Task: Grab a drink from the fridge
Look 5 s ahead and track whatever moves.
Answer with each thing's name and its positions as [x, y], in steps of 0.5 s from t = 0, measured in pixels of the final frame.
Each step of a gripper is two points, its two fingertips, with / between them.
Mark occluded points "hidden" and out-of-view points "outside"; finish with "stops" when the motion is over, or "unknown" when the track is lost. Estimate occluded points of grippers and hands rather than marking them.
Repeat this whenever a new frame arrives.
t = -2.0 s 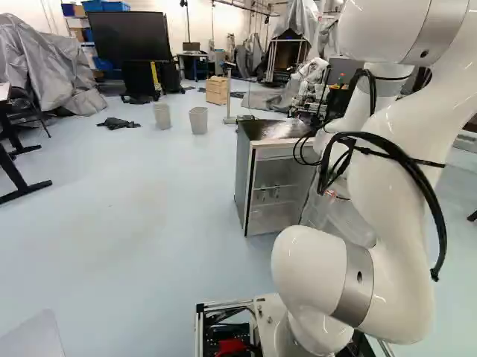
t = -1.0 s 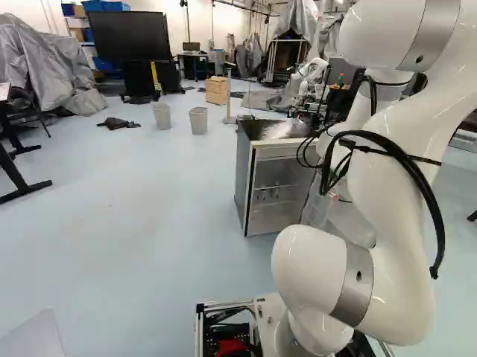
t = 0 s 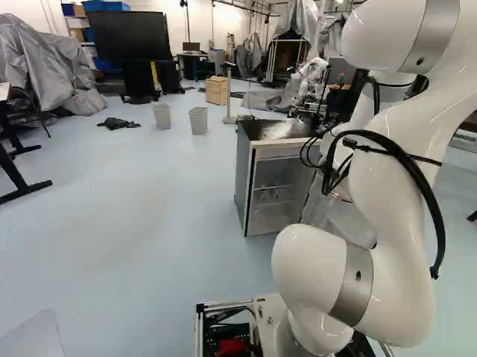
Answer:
robot's right gripper: [352, 178]/[380, 198] [361, 185]/[371, 192] [360, 184]/[371, 192] [360, 182]/[371, 189] [359, 182]/[369, 188] [360, 183]/[366, 187] [360, 184]/[363, 186] [358, 184]/[361, 186] [346, 177]/[372, 193] [344, 176]/[374, 194] [342, 175]/[372, 194]

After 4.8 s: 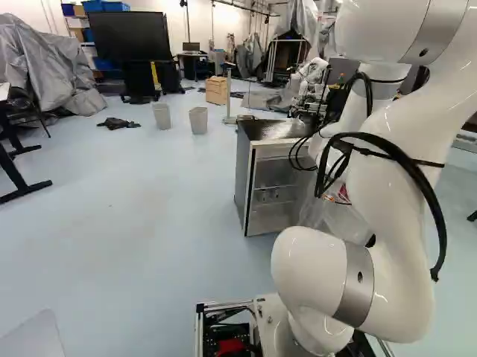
robot's right gripper: [344, 176]/[374, 194] [339, 174]/[369, 192] [337, 177]/[366, 195] [336, 179]/[365, 197] [337, 180]/[364, 199] [341, 179]/[367, 200] [337, 176]/[362, 196] [337, 173]/[361, 193] [340, 172]/[363, 192] [339, 174]/[363, 194] [338, 177]/[361, 196]

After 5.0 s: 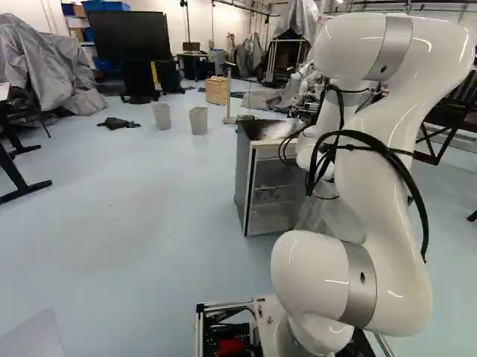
robot's right gripper: [338, 177]/[361, 196] [342, 180]/[358, 194] [346, 184]/[355, 191] [345, 183]/[354, 190] [345, 179]/[355, 185] [342, 175]/[352, 181] [341, 178]/[343, 178] [336, 178]/[338, 179] [330, 172]/[331, 173] [319, 163]/[321, 164] [304, 154]/[306, 155]

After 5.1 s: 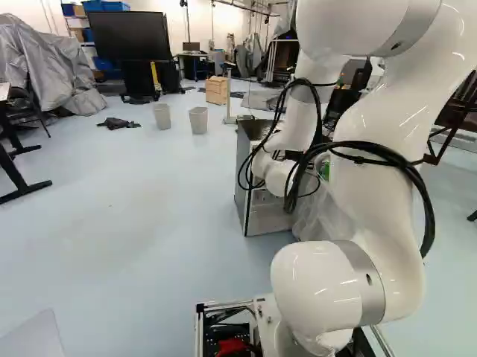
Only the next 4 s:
robot's right gripper: [301, 153]/[302, 153] [285, 147]/[287, 147] [280, 146]/[282, 146] [279, 146]/[281, 146] [275, 146]/[277, 146] [269, 149]/[271, 149] [264, 154]/[265, 154] [261, 157]/[263, 157] [261, 158]/[262, 158]

